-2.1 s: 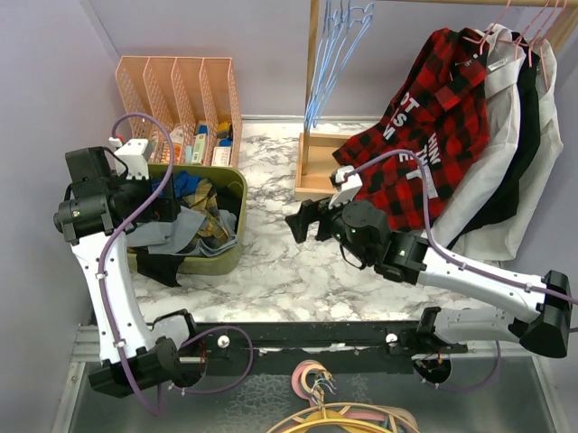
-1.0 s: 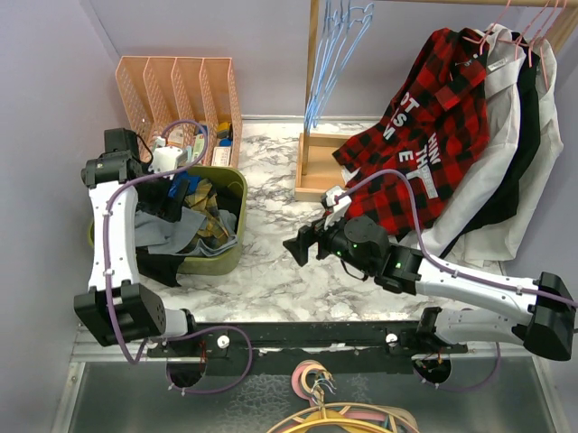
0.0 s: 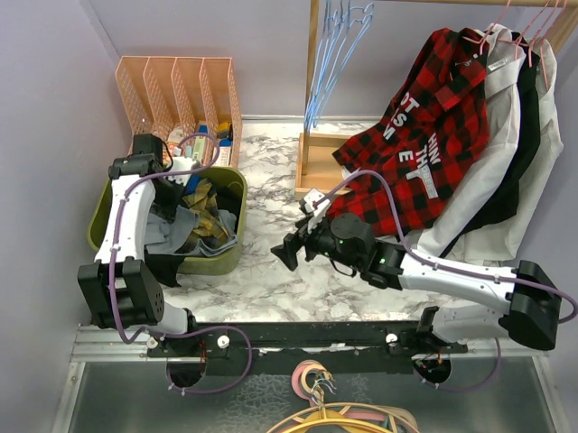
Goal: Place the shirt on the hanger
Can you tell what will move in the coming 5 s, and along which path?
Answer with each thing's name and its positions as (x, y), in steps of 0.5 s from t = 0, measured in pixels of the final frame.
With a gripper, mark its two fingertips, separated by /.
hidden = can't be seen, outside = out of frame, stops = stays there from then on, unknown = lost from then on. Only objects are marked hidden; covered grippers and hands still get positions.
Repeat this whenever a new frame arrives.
yellow plaid shirt: (202, 215) (190, 218) (186, 219) (184, 220) (185, 202) (187, 171) (203, 126) (216, 115) (223, 140) (222, 137) (220, 129)
grey garment: (177, 232) (167, 219) (162, 216) (161, 216) (165, 219) (173, 224) (173, 225) (171, 226) stops
robot's left gripper: (171, 219)/(172, 220) (157, 194)/(158, 195) (154, 191)/(154, 191) (154, 192)/(155, 193) (155, 193)/(155, 193) (86, 166)/(107, 168) (51, 137)/(84, 136) (137, 132)/(173, 153) (148, 142)/(186, 155) (143, 130)/(177, 131) (168, 126)/(168, 126)
robot's right gripper: (272, 248)/(295, 223) (247, 246)/(261, 218) (202, 225)/(215, 191) (187, 229)/(192, 204) (184, 210)/(185, 208) (213, 154)/(215, 152) (239, 70)/(242, 68) (257, 31)/(260, 30) (246, 53)/(249, 52) (244, 66)/(247, 65) (246, 78)/(249, 77)

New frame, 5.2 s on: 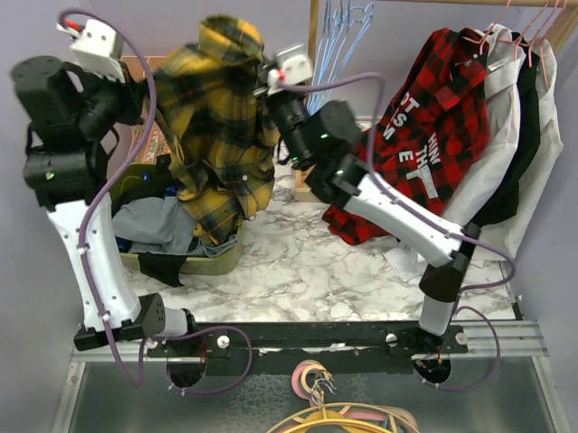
yellow plaid shirt: (219, 126) (249, 117) (274, 172) (269, 233) (264, 246) (263, 247) stops
robot's left gripper: (142, 85)/(143, 85) (152, 68)/(153, 69) (163, 77)/(163, 78) (182, 165)/(182, 165) (155, 190)/(156, 191) (149, 194)/(150, 194) (144, 194)/(144, 194) (132, 192)/(133, 192) (134, 193)/(134, 193) (76, 132)/(125, 142) (160, 179)/(184, 193)
robot's right gripper: (255, 55)/(258, 53) outside (324, 45)/(328, 43) (265, 189)/(297, 168) (305, 188)/(327, 171) (293, 232)/(296, 209) (283, 240)/(290, 221) (282, 222)/(283, 221) (298, 212)/(300, 211) (287, 206)/(301, 198) (286, 210)/(302, 196)

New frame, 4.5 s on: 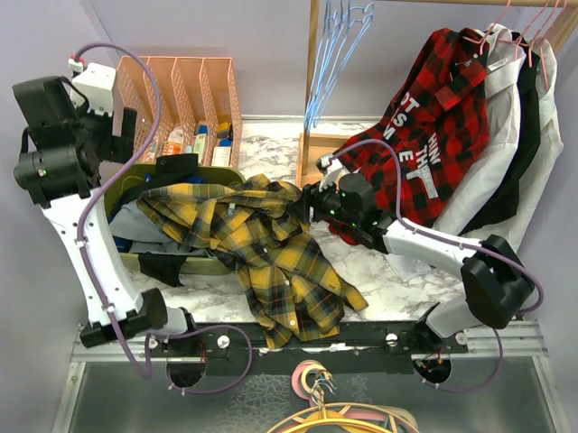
robot's left gripper: (75, 133)/(124, 143) (159, 179)/(184, 192) (179, 190)/(200, 200) (185, 202)/(204, 215) (184, 212)/(204, 224) (185, 188)/(213, 202) (187, 163)/(221, 173) (205, 173)/(227, 180) (216, 181)/(218, 182) (210, 182)/(225, 188) (214, 182)/(215, 183)
robot's right gripper: (288, 206)/(301, 199) (286, 209)/(302, 196) (285, 210)/(301, 194) (251, 200)/(258, 173) (226, 197)/(226, 192) (221, 150)/(223, 148) (226, 152)/(227, 151) (228, 157)/(229, 156) (230, 156)/(232, 155) (234, 163)/(235, 161) (231, 175)/(244, 163)

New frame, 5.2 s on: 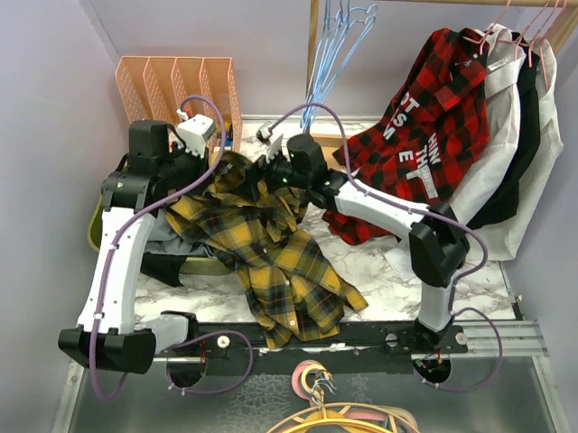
robot's left gripper: (213, 178)/(213, 178) (208, 182)/(209, 182) (208, 188)/(209, 188) (209, 192)/(210, 192) (208, 198)/(208, 198) (208, 199)/(208, 199) stops
robot's right gripper: (235, 191)/(255, 172) (257, 227)/(278, 200) (327, 115)/(336, 114) (349, 62)/(367, 65) (332, 67)/(348, 68) (322, 76)/(338, 77) (326, 78)/(343, 79) (332, 86)/(355, 86) (330, 91)/(350, 90) (327, 92)/(345, 90) (339, 95)/(341, 95)

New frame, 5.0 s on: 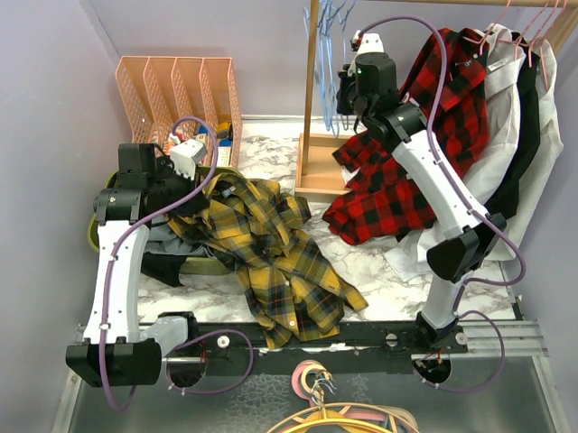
light blue wire hanger: (346, 54) (370, 53) (387, 129) (371, 197) (318, 206) (301, 203) (269, 200) (242, 195) (231, 194) (228, 197) (228, 198)
robot's left gripper: (208, 203)/(208, 203) (206, 204)/(207, 204) (210, 199)/(211, 199) (216, 182)/(217, 183) (214, 191)/(214, 191) (208, 185)/(208, 185) (211, 180)/(212, 181) (214, 184)/(215, 184) (206, 187)/(228, 204) (190, 170)/(217, 197) (197, 144)/(213, 173)
robot's right gripper: (339, 95)/(341, 95) (368, 80)/(370, 79) (393, 164)/(395, 164) (390, 248)/(391, 247) (354, 249)/(354, 249) (338, 244)/(338, 243) (302, 236)/(303, 236) (276, 226)/(276, 225) (264, 220)/(265, 220) (259, 226)/(260, 225) (260, 225)/(261, 224)

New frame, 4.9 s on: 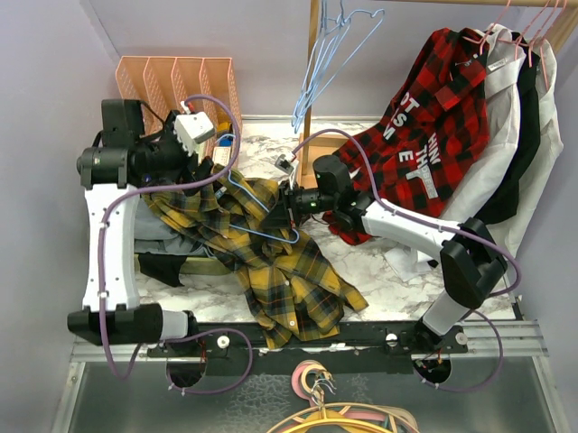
light blue wire hanger: (228, 198) (228, 198) (228, 198) (228, 198) (226, 201) (225, 191) (228, 186) (230, 185) (228, 183) stops
robot's left gripper: (195, 147)/(215, 177) (196, 155)/(208, 185) (202, 164)/(210, 193) (217, 169)/(221, 195) (220, 190)/(220, 191) (218, 183)/(219, 184) (216, 182)/(217, 184) (215, 185)/(216, 187) (209, 184)/(210, 186) (209, 183)/(210, 185) (200, 178)/(201, 180)
robot's right gripper: (260, 225)/(261, 225) (262, 224)/(262, 223) (261, 225)/(262, 224) (261, 225)/(261, 224) (260, 223)/(261, 222) (257, 209)/(270, 190) (315, 219)/(334, 200) (303, 236)/(318, 219) (293, 234)/(302, 221) (286, 229)/(287, 228) (306, 169)/(307, 169)

